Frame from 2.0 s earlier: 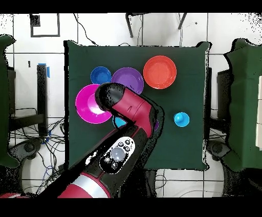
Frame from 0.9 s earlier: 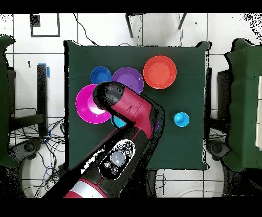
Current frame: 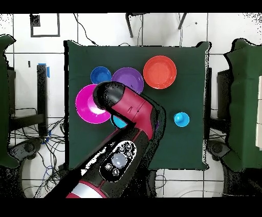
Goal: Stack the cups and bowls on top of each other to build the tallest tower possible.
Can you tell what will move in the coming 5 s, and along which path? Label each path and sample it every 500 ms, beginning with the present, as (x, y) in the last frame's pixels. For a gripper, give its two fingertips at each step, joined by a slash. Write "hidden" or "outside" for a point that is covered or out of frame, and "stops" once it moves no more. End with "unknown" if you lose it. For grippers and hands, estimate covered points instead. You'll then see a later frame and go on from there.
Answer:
light blue cup: (122, 118) (124, 118) (127, 116) (128, 115) (127, 116) (127, 117) (126, 119) (125, 121) (125, 124) stops
gripper: (125, 107)/(125, 107) (126, 107)/(126, 107) (131, 104)/(131, 104) (131, 103)/(131, 103) (130, 103)/(130, 103) (130, 105)/(130, 105) (128, 107)/(128, 107) (128, 109)/(128, 109) (128, 112)/(128, 112) stops

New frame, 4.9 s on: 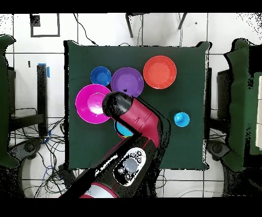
light blue cup: (125, 126) (125, 127) (127, 127) (128, 126) (130, 125) stops
gripper: (129, 114)/(129, 114) (129, 114)/(129, 114) (130, 115)/(130, 115) (131, 115)/(131, 115) (134, 113)/(134, 113) stops

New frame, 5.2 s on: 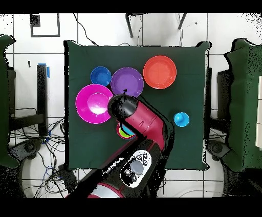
light blue cup: (131, 125) (131, 126) (130, 126) (129, 127) (126, 127) (124, 127) (123, 127) (123, 127) (122, 127) (122, 129) (122, 129)
gripper: (134, 114)/(134, 114) (133, 114)/(133, 114) (133, 115)/(133, 115) (132, 115)/(132, 115) (128, 115)/(128, 115) (125, 115)/(125, 115) (125, 115)/(125, 115) (125, 115)/(125, 115) (125, 116)/(125, 116) (125, 117)/(125, 117) (125, 118)/(125, 118)

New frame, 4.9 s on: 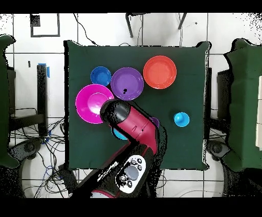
light blue cup: (122, 129) (123, 130) (124, 131) (124, 131) (125, 131) (126, 131) (126, 131) (126, 132) stops
gripper: (125, 118)/(125, 118) (126, 119)/(126, 119) (126, 120)/(126, 120) (127, 121)/(127, 121) (128, 121)/(128, 121) (129, 121)/(129, 121) (129, 121)/(129, 121) (129, 121)/(129, 121) (130, 123)/(130, 123) stops

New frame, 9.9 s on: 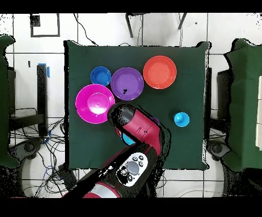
light blue cup: (132, 135) (132, 135) (133, 134) (133, 133) (135, 132) (135, 131) (135, 130) (134, 130) (132, 130) (130, 129) (128, 129)
gripper: (134, 125)/(134, 125) (135, 124)/(135, 124) (135, 124)/(135, 124) (135, 124)/(135, 124) (137, 121)/(137, 121) (137, 120)/(137, 120) (137, 120)/(137, 120) (136, 118)/(136, 118) (134, 118)/(134, 118) (131, 118)/(131, 118) (130, 119)/(130, 119)

